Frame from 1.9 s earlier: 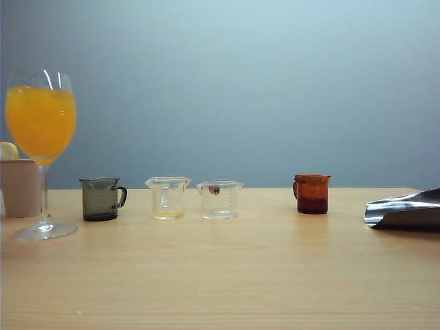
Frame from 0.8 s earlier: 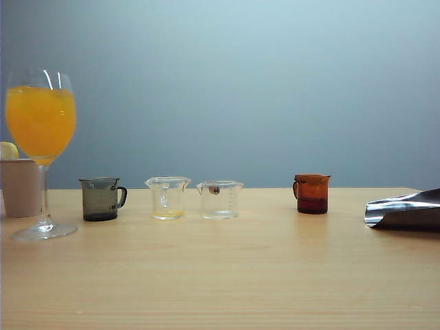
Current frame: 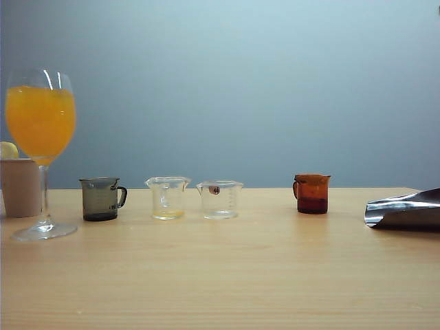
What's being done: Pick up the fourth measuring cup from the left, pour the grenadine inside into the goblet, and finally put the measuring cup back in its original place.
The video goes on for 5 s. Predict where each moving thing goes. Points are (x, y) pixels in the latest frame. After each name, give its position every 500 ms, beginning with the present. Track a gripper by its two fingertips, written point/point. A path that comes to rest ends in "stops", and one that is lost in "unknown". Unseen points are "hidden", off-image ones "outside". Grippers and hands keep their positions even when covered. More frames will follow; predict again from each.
robot's right gripper: outside (401, 78)/(402, 78) (354, 150)/(354, 150) (322, 162)/(355, 164) (313, 174)/(343, 177) (312, 196)/(341, 198) (302, 195)/(331, 196) (289, 198)/(316, 199) (287, 199)/(315, 200) (289, 198)/(314, 199) (294, 197)/(309, 198)

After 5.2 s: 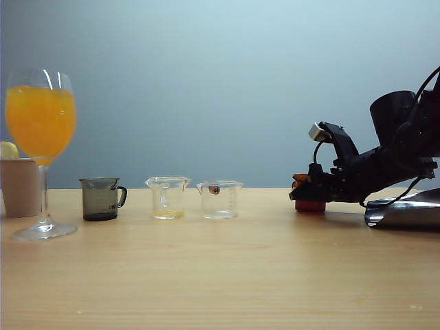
amber glass measuring cup: (310, 192) (309, 163) (306, 112) (251, 65) (201, 33) (159, 38) (116, 39) (91, 40) (80, 42) (76, 50) (73, 54)
robot's right gripper: (294, 197)/(309, 197) (293, 166)/(309, 168) (289, 114)/(305, 116) (230, 64)/(247, 69) (182, 33)/(201, 41) (141, 42)/(162, 50) (90, 44)/(113, 51) (75, 46)/(100, 51) (57, 47)/(82, 51) (52, 51)/(75, 48) (56, 63)/(75, 54)

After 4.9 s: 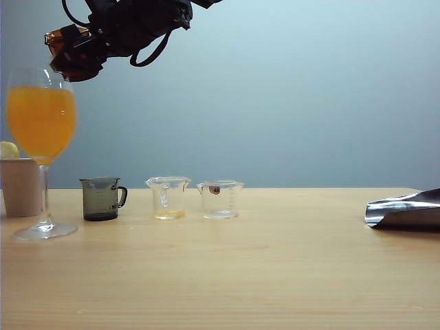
amber glass measuring cup: (73, 54) (72, 54) (72, 52) (69, 51) (68, 51) (68, 55) (68, 53) (67, 52) (65, 51) stops
robot's right gripper: (56, 63)/(75, 54) (57, 66)/(73, 52) (58, 67)/(72, 51) (56, 69)/(67, 49) (57, 69)/(66, 49) (58, 75)/(66, 54) (59, 74)/(65, 51) (59, 75)/(65, 52) (56, 75)/(61, 51) stops

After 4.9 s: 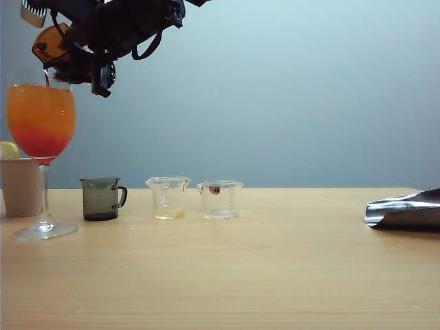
robot's right gripper: (57, 74)/(60, 48) (58, 73)/(59, 47) (58, 73)/(59, 47) (61, 74)/(61, 47) (61, 73)/(61, 46) (62, 73)/(60, 45) (62, 68)/(59, 39) (62, 69)/(59, 40) (63, 69)/(59, 39) stops

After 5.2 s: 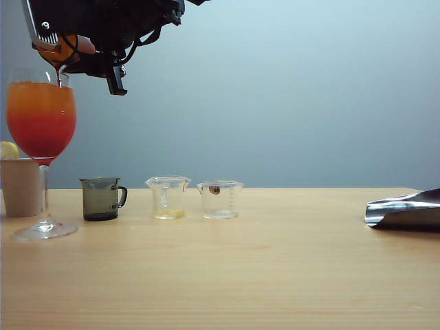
amber glass measuring cup: (68, 43) (68, 44) (68, 42) (65, 42) (62, 43) (61, 43) (60, 41) (55, 37) (92, 28) (150, 19) (205, 21)
robot's right gripper: (64, 67)/(57, 36) (66, 67)/(57, 36) (65, 64)/(56, 33) (59, 62)/(49, 30) (60, 62)/(49, 30) (59, 61)/(47, 29) (56, 60)/(44, 28) (52, 59)/(44, 28) (77, 63)/(87, 42) (136, 27)/(153, 19) (191, 24)/(208, 20)

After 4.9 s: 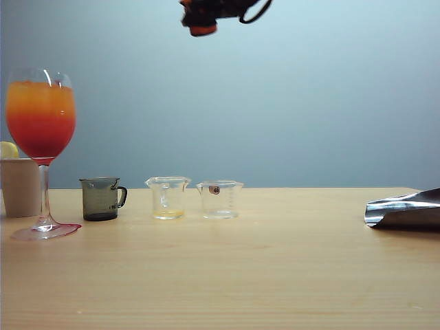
amber glass measuring cup: (201, 14) (222, 47) (239, 85) (260, 110) (275, 139) (285, 163) (286, 176) (284, 188) (279, 196) (275, 197) (275, 197)
robot's right gripper: (184, 19)/(200, 14) (208, 53)/(224, 49) (224, 91)/(241, 88) (243, 114)/(261, 113) (257, 139)/(276, 138) (267, 166)/(287, 166) (268, 181)/(289, 180) (265, 200)/(286, 199) (256, 209)/(289, 209) (264, 196)/(301, 200) (311, 129)/(311, 129)

